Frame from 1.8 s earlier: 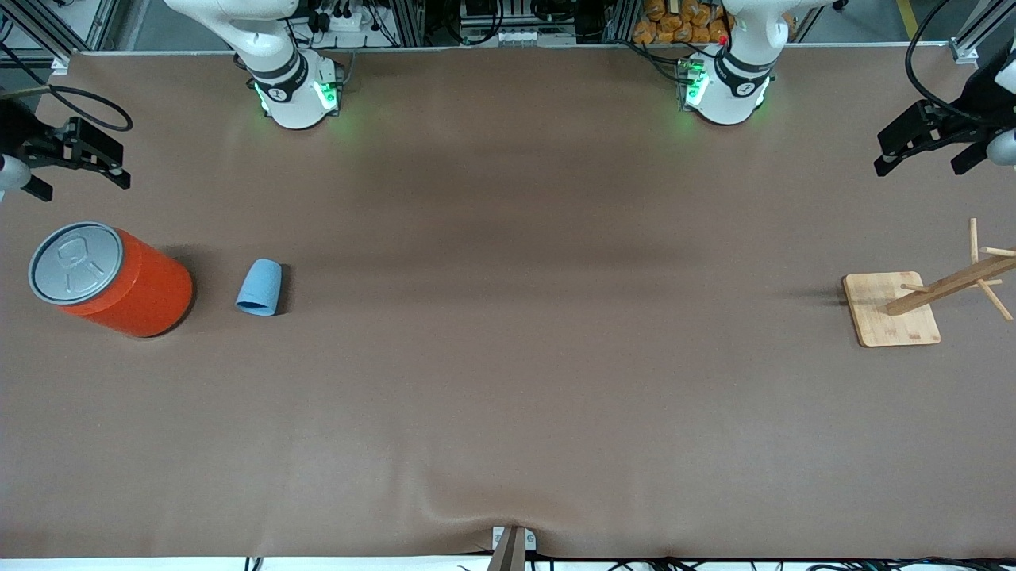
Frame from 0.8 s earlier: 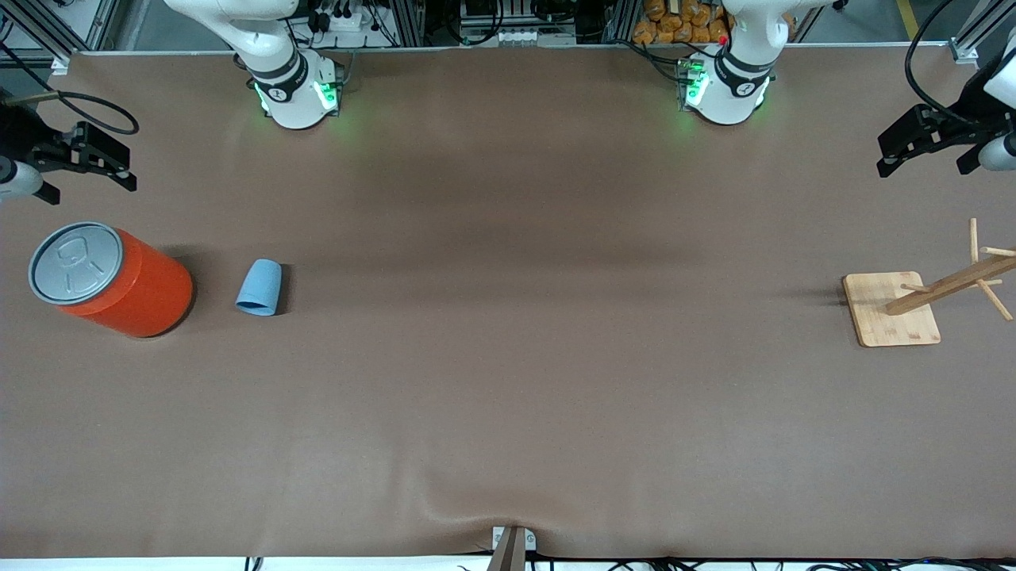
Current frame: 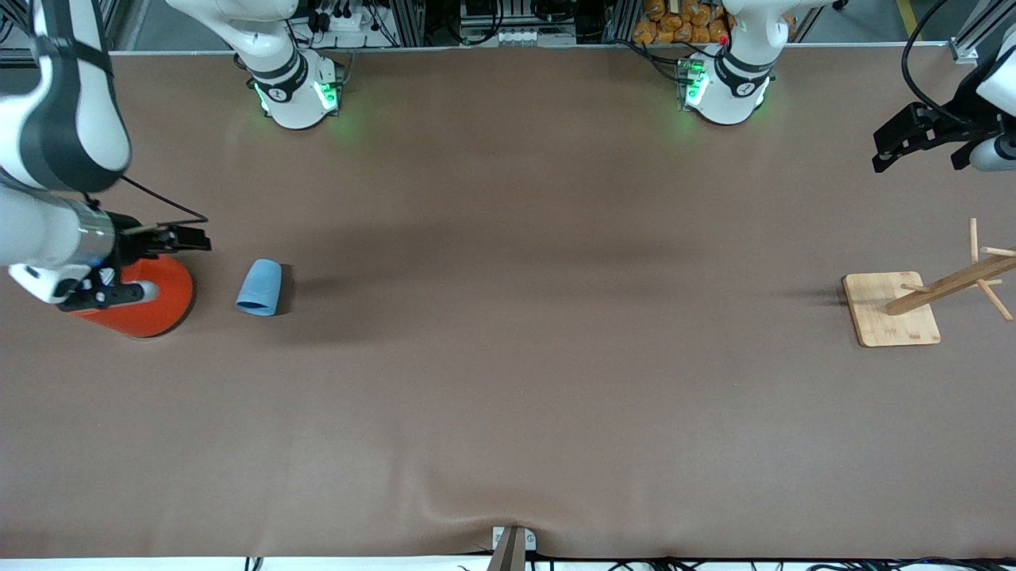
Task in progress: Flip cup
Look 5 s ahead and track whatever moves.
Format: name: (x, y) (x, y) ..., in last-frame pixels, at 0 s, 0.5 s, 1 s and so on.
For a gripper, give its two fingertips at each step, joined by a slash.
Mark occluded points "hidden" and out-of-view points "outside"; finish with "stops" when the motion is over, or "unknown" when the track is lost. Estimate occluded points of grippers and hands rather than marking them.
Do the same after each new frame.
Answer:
blue cup: (260, 287) (260, 287) (260, 287) (260, 287) (270, 288) (330, 290) (414, 293) (471, 288) (510, 279) stops
robot's left gripper: (878, 168)/(949, 165) (878, 167)/(949, 164) (877, 167)/(948, 164) (875, 168)/(945, 165) (874, 168)/(945, 165) (874, 168)/(945, 165) (855, 169)/(921, 169) (806, 185)/(862, 188) (736, 208)/(777, 212) (700, 243)/(730, 247) (675, 258)/(701, 264)
robot's right gripper: (155, 251)/(205, 243) (205, 264)/(247, 259) (223, 275)/(262, 272) (234, 287)/(272, 284) (247, 292)/(278, 289) (270, 296)/(303, 282) (373, 297)/(402, 266) (491, 294)/(502, 261) (510, 294)/(514, 263) (516, 291)/(519, 261) (511, 298)/(515, 262)

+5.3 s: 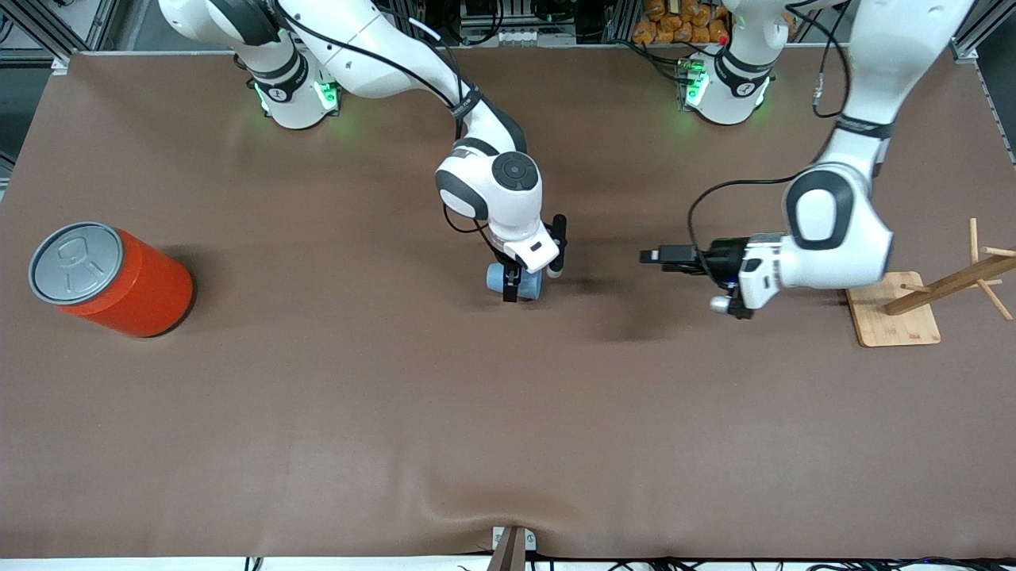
blue cup: (514, 278) (514, 278) (514, 278) (514, 278) (514, 278) (514, 278) (514, 278) (543, 295) (604, 327) (778, 357) (856, 348)
robot's left gripper: (643, 258)/(663, 266) (602, 253)/(619, 263) (568, 245)/(583, 254) (553, 253)/(565, 260) (539, 260)/(551, 267) (523, 266)/(535, 272) (514, 268)/(520, 271) (519, 282)/(521, 283) (576, 312)/(578, 312) (771, 352)/(773, 352) (843, 348)/(846, 348)
robot's right gripper: (511, 299)/(515, 263) (504, 298)/(511, 260) (428, 306)/(452, 263) (294, 313)/(342, 273) (155, 296)/(219, 261) (75, 250)/(149, 230) (49, 211)/(118, 207) (68, 207)/(135, 201) (50, 197)/(121, 191) stops

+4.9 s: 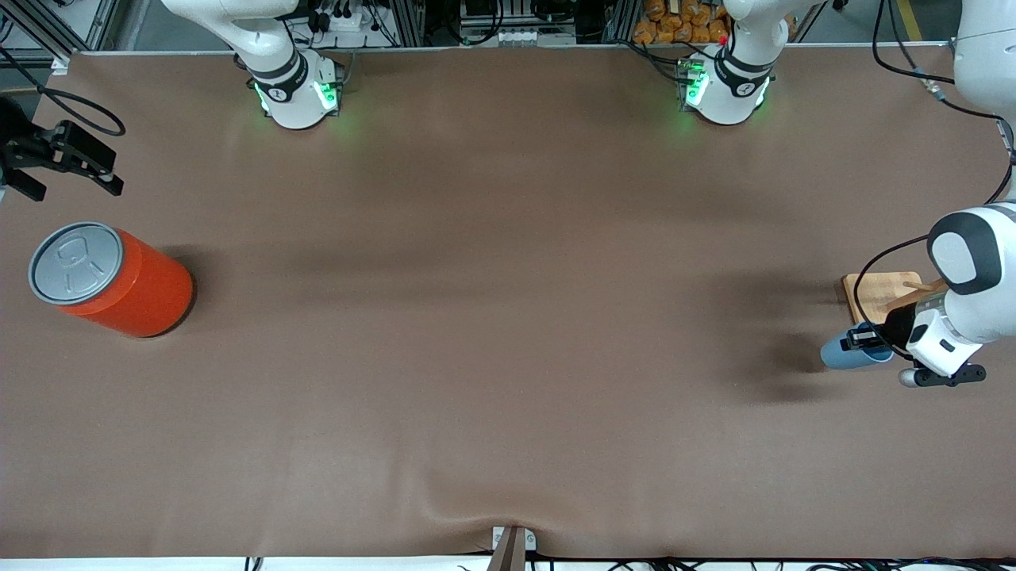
blue cup: (856, 349) (856, 346) (848, 338) (845, 337) (852, 338) (863, 339) (842, 339) (825, 339) (818, 339) stops
robot's left gripper: (843, 347)/(845, 347) (842, 343)/(844, 343) (834, 333)/(837, 333) (831, 333)/(833, 333) (834, 334)/(837, 334) (851, 334)/(853, 334) (824, 335)/(827, 335) (812, 335)/(814, 335) (802, 341)/(816, 341) (806, 340)/(853, 341) (842, 295)/(901, 296)

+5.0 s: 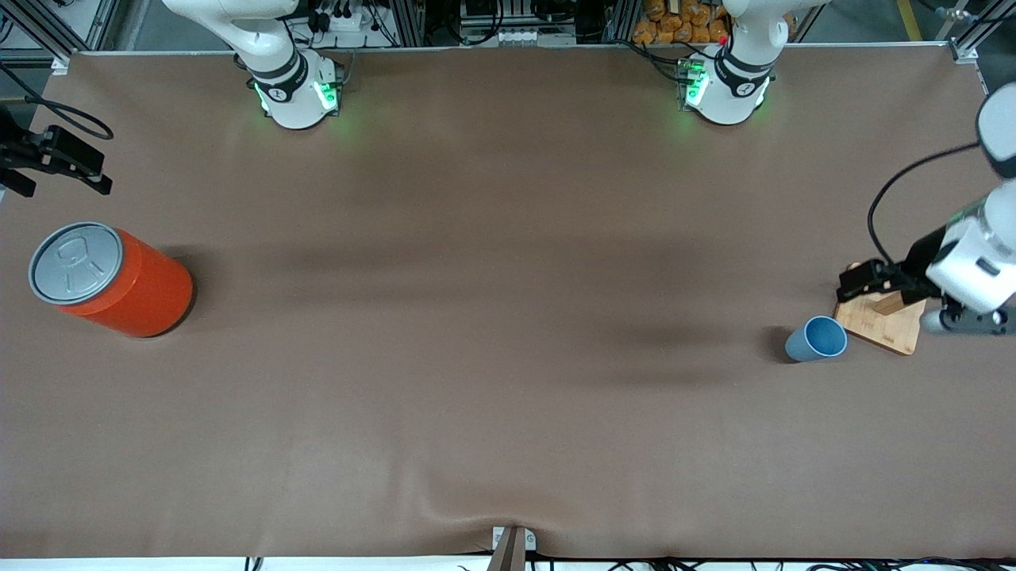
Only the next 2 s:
robot's left gripper: (842, 297)/(901, 297) (860, 239)/(927, 241) (861, 217)/(931, 219) (845, 208)/(915, 211) (837, 179)/(906, 181)

